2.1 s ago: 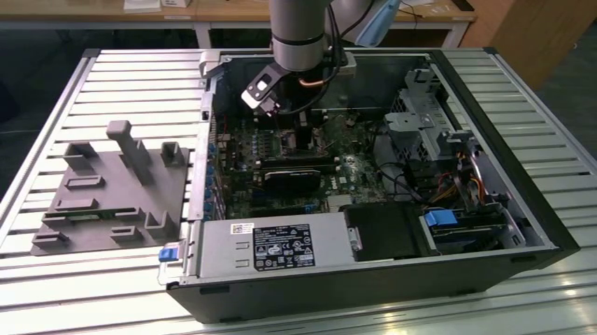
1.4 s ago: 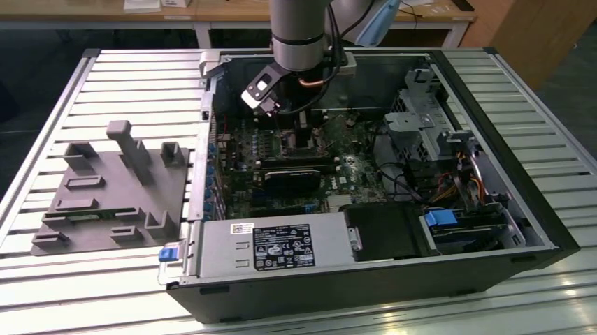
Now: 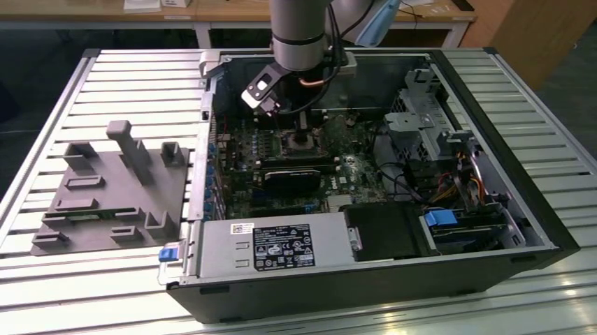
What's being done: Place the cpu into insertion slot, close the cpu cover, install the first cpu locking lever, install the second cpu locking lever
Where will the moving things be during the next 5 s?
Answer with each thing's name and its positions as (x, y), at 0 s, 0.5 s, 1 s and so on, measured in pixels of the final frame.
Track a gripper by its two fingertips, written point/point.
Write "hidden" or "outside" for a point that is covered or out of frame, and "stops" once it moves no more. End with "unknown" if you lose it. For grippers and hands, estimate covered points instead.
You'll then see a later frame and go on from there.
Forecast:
gripper: (302, 145)/(302, 145) (303, 145)/(303, 145) (303, 142)/(303, 142) (303, 139)/(303, 139) (304, 135)/(304, 135) (304, 131)/(304, 131) (305, 127)/(305, 127) stops

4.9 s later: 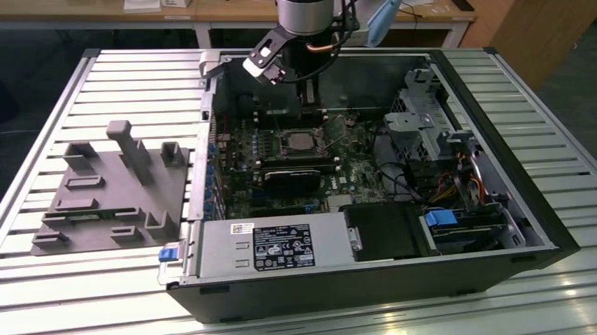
gripper: (308, 126)/(308, 126) (313, 125)/(313, 125) (318, 125)/(318, 125) (323, 125)/(323, 125) (327, 124)/(327, 124) (332, 124)/(332, 124) (336, 124)/(336, 124) (340, 124)/(340, 124) (345, 123)/(345, 123) (349, 123)/(349, 123) (352, 123)/(352, 123)

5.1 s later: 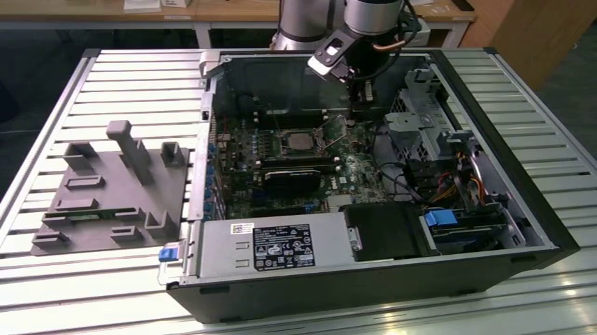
gripper: (353, 123)/(353, 123) (354, 124)/(354, 124) (354, 125)/(354, 125) (354, 126)/(354, 126) (354, 129)/(354, 129) (354, 130)/(354, 130) (353, 130)/(353, 130) (349, 131)/(349, 131) (347, 131)/(347, 131) (346, 131)/(346, 131) (341, 131)/(341, 131)

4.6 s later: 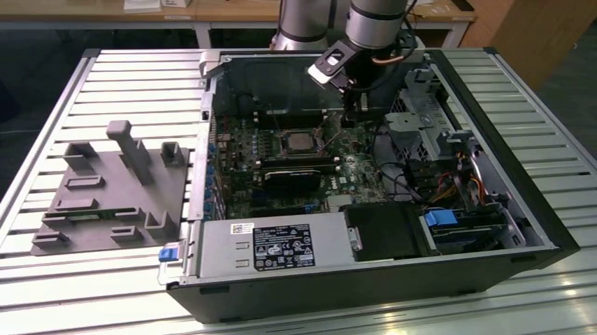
metal CPU socket cover: (329, 130) (325, 130) (321, 129) (316, 128) (304, 138) stops
gripper: (345, 131)/(345, 131) (340, 131)/(340, 131) (333, 132)/(333, 132) (327, 132)/(327, 132) (324, 132)/(324, 132) (322, 132)/(322, 132) (318, 133)/(318, 133) (313, 134)/(313, 134) (309, 135)/(309, 135) stops

